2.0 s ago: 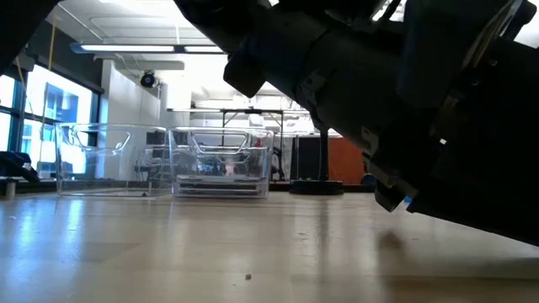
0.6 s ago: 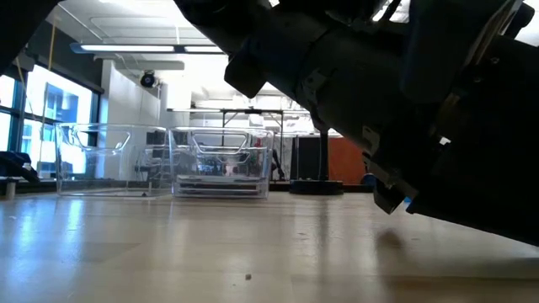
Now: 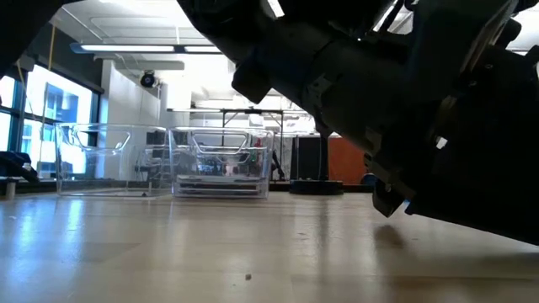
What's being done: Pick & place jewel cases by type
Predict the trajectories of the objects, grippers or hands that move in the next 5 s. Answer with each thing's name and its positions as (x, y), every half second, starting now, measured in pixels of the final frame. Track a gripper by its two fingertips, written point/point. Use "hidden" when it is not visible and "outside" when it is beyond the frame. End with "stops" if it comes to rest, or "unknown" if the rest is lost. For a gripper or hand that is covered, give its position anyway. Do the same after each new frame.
blue translucent disc case: hidden hidden hidden hidden hidden (463, 200) (453, 200) (451, 200) (444, 201) (440, 201) (438, 201)
blue translucent disc case: hidden hidden hidden hidden hidden (486, 220) (475, 219) (473, 219) (471, 219) (468, 218) (465, 218)
robot's left gripper: outside outside outside outside (460, 266)/(493, 267) outside (257, 236)/(258, 243) (289, 218)/(295, 212) (349, 143)/(356, 132) (314, 199)/(335, 177) (310, 206)/(340, 174)

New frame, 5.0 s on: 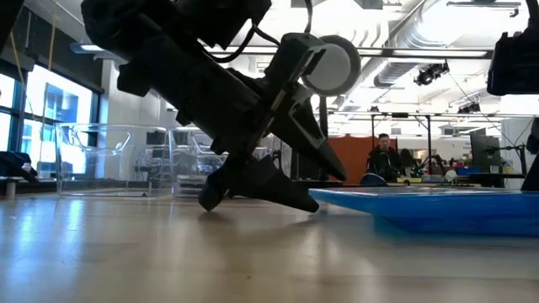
blue translucent disc case: (438, 201) (438, 201) (442, 194) (445, 179) (441, 153) (398, 69) (216, 21) (157, 65) (146, 108) (135, 151) (128, 165)
blue translucent disc case: (465, 218) (465, 218) (467, 216) (467, 215) (448, 210) (435, 207) stops
robot's left gripper: (310, 206)/(340, 174) (312, 220)/(345, 186) (337, 226)/(371, 189) (386, 168)/(414, 121) (399, 144)/(402, 138) (351, 49)/(355, 40) (189, 16)/(191, 12) (135, 59)/(138, 57) (132, 99)/(135, 97) (119, 131)/(123, 128) (117, 142)/(126, 134)
robot's right gripper: outside (526, 180)/(526, 180) (530, 183)/(530, 183) (526, 181)/(526, 181) (532, 159)/(532, 159) outside outside outside outside outside outside

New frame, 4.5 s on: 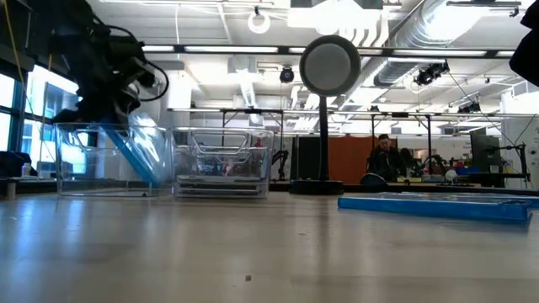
blue translucent disc case: (135, 151) (128, 165) (121, 179) (115, 189) stops
blue translucent disc case: (435, 207) (435, 207) (435, 207) (435, 207) (435, 207) (435, 207) (435, 207) (431, 207) (421, 208) (374, 211) (325, 214)
robot's left gripper: (119, 131)/(123, 128) (117, 142)/(126, 134) (108, 146)/(126, 132) (96, 139)/(115, 133) (137, 102)/(150, 88) (190, 46)/(194, 24) (225, 81)/(232, 69) (241, 105)/(250, 95) (231, 134)/(243, 119) (228, 186)/(241, 182) (210, 188)/(221, 190)
robot's right gripper: outside outside outside outside (502, 41)/(502, 41) (441, 125)/(442, 125) (452, 170)/(452, 170) (482, 186)/(482, 186) (487, 209)/(487, 209) (446, 213)/(446, 213) (427, 174)/(427, 174)

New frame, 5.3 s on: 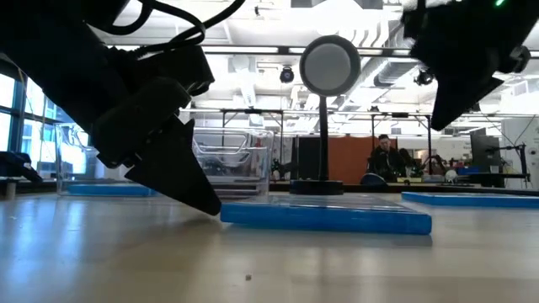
blue translucent disc case: (475, 199) (475, 199) (465, 201) (458, 203) (457, 203) (457, 203) (457, 203) (457, 203) (448, 203) (432, 203) (419, 204)
robot's left gripper: (210, 189)/(221, 190) (210, 188)/(221, 190) (211, 187)/(221, 189) (212, 186)/(222, 188) (308, 105)/(327, 91) (361, 104)/(377, 86) (367, 159)/(385, 151) (357, 170)/(378, 163) (352, 175)/(373, 168) (341, 185)/(363, 180) (340, 183)/(362, 178)
robot's right gripper: (434, 128)/(434, 128) (473, 187)/(473, 186) (460, 199)/(460, 199) (424, 183)/(424, 183) (475, 184)/(475, 184) (511, 176)/(511, 176) outside outside (517, 211)/(517, 211) (506, 209)/(506, 209) (506, 209)/(506, 209)

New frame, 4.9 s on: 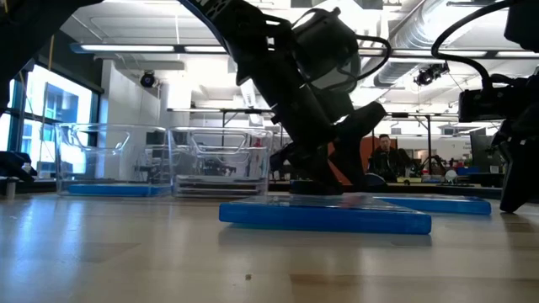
blue translucent disc case: (419, 204) (419, 204) (419, 204) (421, 199) (425, 197) stops
robot's left gripper: (340, 185)/(362, 179) (336, 177)/(358, 172) (336, 190)/(359, 186) (353, 164)/(375, 156) (355, 161)/(384, 151) (355, 151)/(386, 142) (326, 112)/(352, 107) (295, 117)/(314, 119) (272, 123)/(288, 128) stops
robot's right gripper: (506, 209)/(506, 209) (504, 209)/(504, 209) (493, 215)/(493, 215) (491, 215)/(491, 215) (511, 216)/(511, 216) (523, 208)/(523, 208) (530, 129)/(530, 129) (471, 113)/(471, 113) (457, 170)/(457, 170) (432, 192)/(418, 164) (414, 209)/(404, 185)

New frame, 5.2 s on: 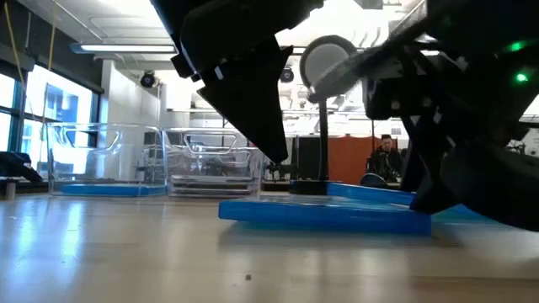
blue translucent disc case: (325, 214) (325, 214) (335, 215) (345, 215) stops
blue translucent disc case: (429, 199) (433, 199) (426, 167) (419, 134) (429, 117) (437, 103) (423, 63) (399, 27) (365, 4) (341, 0) (338, 0)
robot's left gripper: (272, 124)/(287, 129) (273, 124)/(289, 128) (223, 128)/(238, 136) (203, 45)/(219, 35) outside outside (289, 38)/outside (271, 54)/(284, 13) (265, 54)/(279, 13) (278, 36)/outside (282, 22)/outside
robot's right gripper: (421, 227)/(412, 204) (418, 213)/(415, 201) (425, 187)/(424, 184) (416, 126)/(416, 124) (445, 98)/(444, 96) (484, 90)/(482, 87) outside outside outside outside outside

